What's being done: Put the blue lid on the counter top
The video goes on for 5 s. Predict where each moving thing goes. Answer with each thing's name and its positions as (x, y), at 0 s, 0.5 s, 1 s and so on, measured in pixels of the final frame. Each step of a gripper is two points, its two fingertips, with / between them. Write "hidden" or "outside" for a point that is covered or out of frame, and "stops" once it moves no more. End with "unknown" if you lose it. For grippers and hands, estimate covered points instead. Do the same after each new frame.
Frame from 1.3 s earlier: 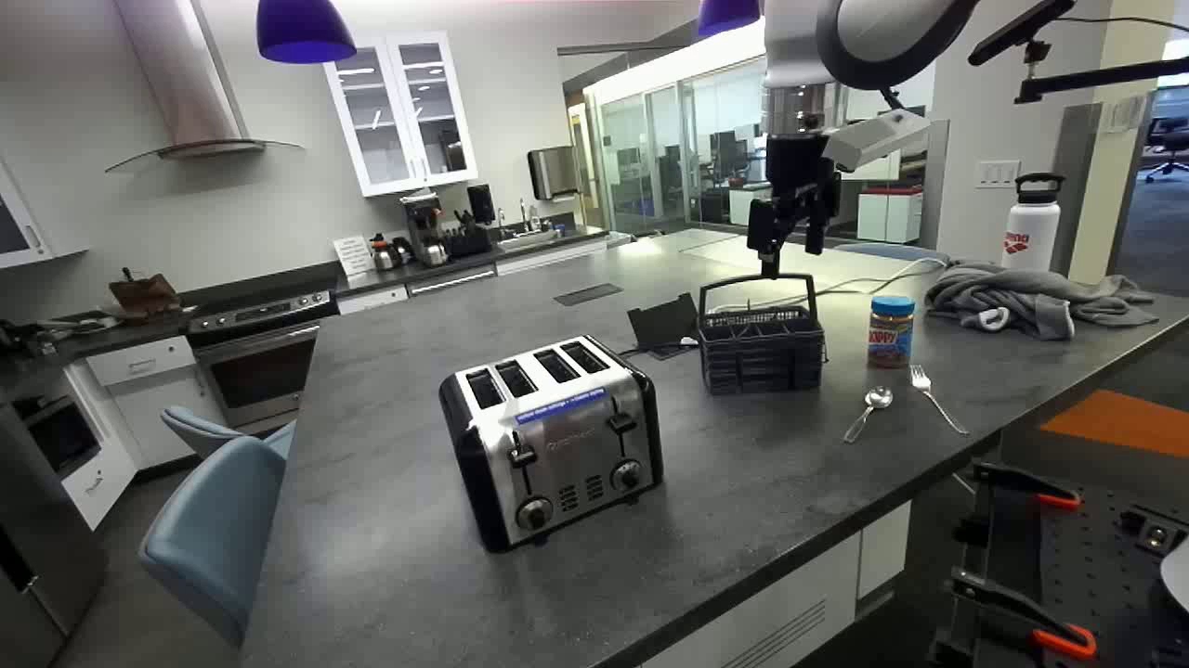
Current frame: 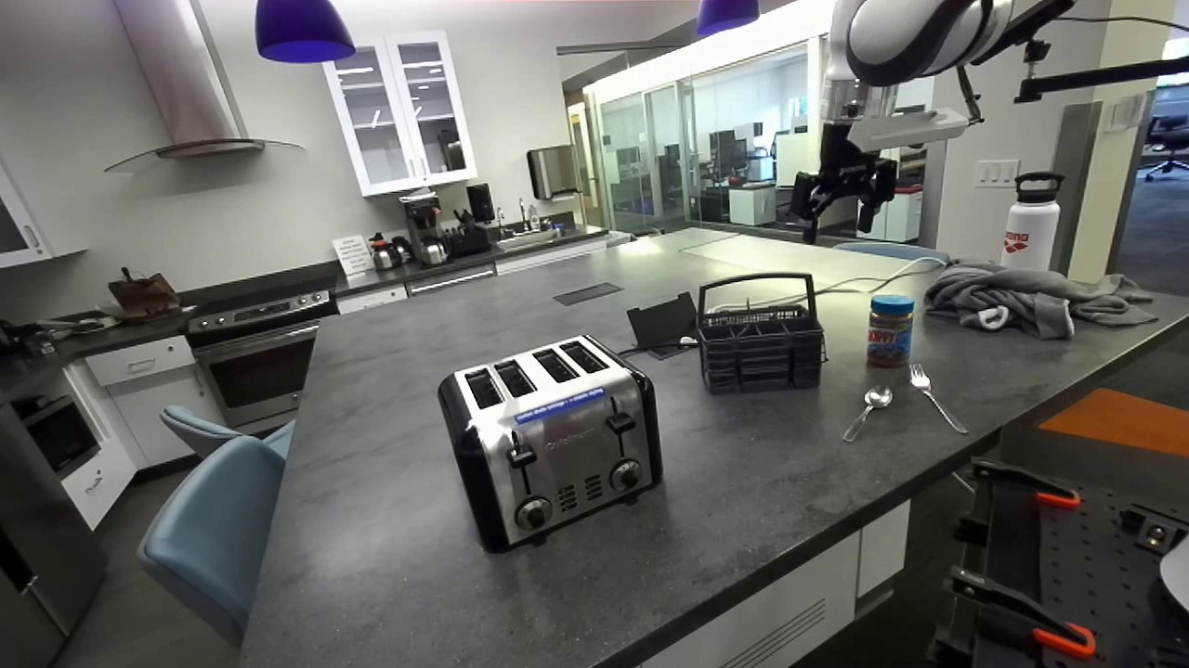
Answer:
gripper: (861, 232)/(811, 242) (886, 243)/(835, 242) (894, 249)/(843, 250) (909, 251)/(856, 253) (939, 260)/(886, 259) (935, 279)/(883, 279) (928, 290)/(877, 292) (922, 295)/(872, 297) (921, 297)/(871, 299) stops

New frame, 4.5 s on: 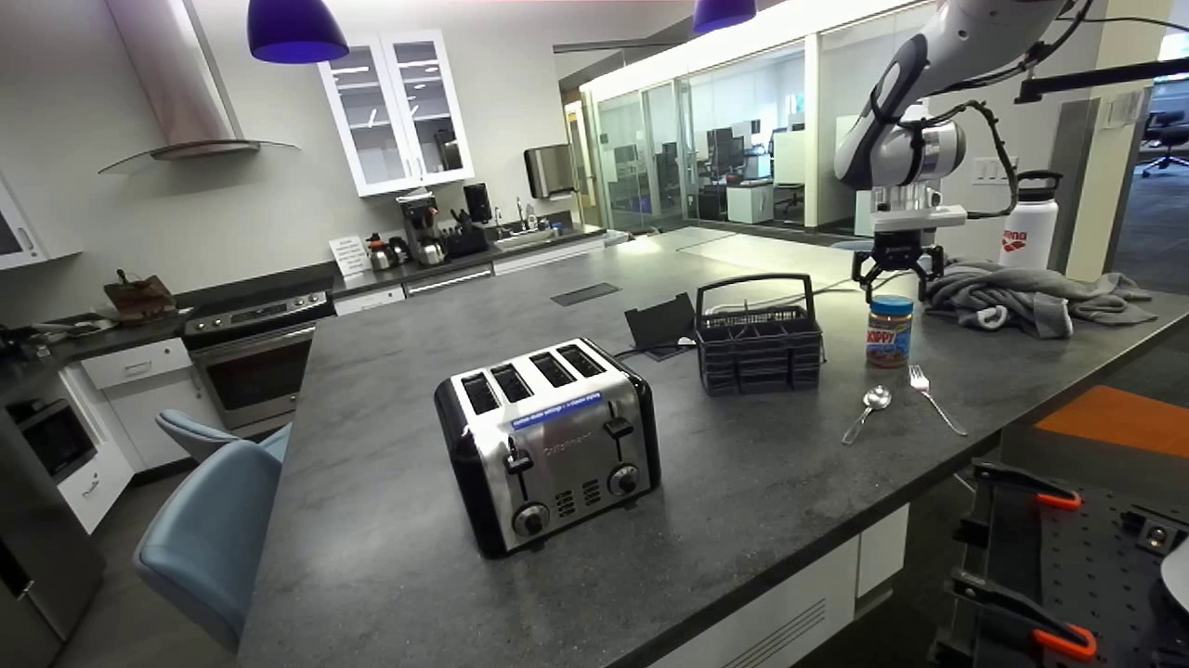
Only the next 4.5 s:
blue jar lid: (892, 304) (893, 303) (894, 289) (887, 265) (869, 284) (854, 334) (831, 370) (808, 404) (795, 429) (792, 448)
gripper: (920, 300)/(871, 303) (913, 303)/(873, 305) (914, 288)/(874, 290) (909, 261)/(869, 264) (887, 279)/(852, 285) (864, 324)/(838, 335) (863, 342)/(840, 355) (822, 374)/(803, 394) (802, 426)/(786, 451) (791, 423)/(774, 453)

